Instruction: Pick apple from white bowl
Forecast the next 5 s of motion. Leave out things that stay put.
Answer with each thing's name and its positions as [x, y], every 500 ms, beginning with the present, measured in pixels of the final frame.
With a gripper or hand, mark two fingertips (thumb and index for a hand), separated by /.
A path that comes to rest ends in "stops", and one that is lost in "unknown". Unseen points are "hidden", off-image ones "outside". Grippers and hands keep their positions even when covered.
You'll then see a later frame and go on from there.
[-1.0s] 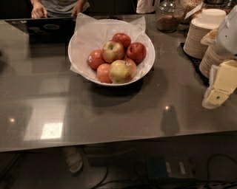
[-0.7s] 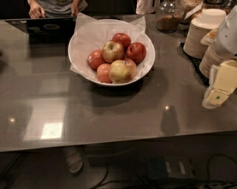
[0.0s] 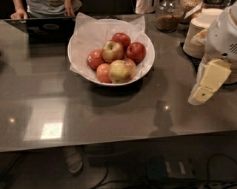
robot gripper: [193, 102]/[192, 42] [167, 94]/[170, 34] [164, 93]/[167, 34] [147, 88]/[149, 33] [134, 83]/[134, 35] [126, 81]/[126, 42] [123, 80]/[122, 46] [121, 79]/[121, 50] [121, 80]/[121, 52] [120, 81]/[121, 54] [118, 82]/[120, 56]
hand on the left: [26, 19]/[20, 20] [26, 19]/[20, 20] outside outside [14, 6]/[10, 9] [29, 15]/[24, 17] [31, 17]/[26, 18] [27, 17]/[23, 18] [29, 14]/[24, 14] [27, 10]/[23, 11] [28, 16]/[24, 15]
hand on the right: [66, 15]/[70, 17] [64, 15]/[68, 17] [63, 15]/[68, 17] [63, 15]/[68, 17] [64, 15]/[69, 17] [64, 15]/[68, 17] [60, 10]/[61, 14] [47, 5]/[48, 8] [46, 5]/[48, 9] [52, 9]/[53, 13] [59, 15]/[61, 17]

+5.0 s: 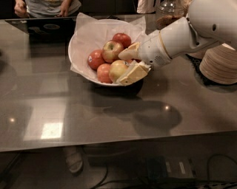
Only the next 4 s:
yellow-red apple with sticker: [120, 72] [120, 72] [120, 72] [118, 72] [118, 73] [118, 72] [120, 70] [122, 68] [123, 58]
robot gripper: [118, 82]/[120, 56] [117, 83]/[118, 58] [117, 84]/[118, 61] [116, 84]/[116, 63] [116, 83]/[115, 63] [116, 81]/[115, 61] [117, 78]/[117, 58] [119, 75]/[119, 55] [120, 65]/[120, 45]
hand on the left: [28, 16]/[24, 15] [30, 15]/[26, 15] [34, 14]/[31, 16] [35, 18]/[31, 19] stops
hand on the right: [59, 15]/[61, 17] [53, 13]/[56, 16] stops

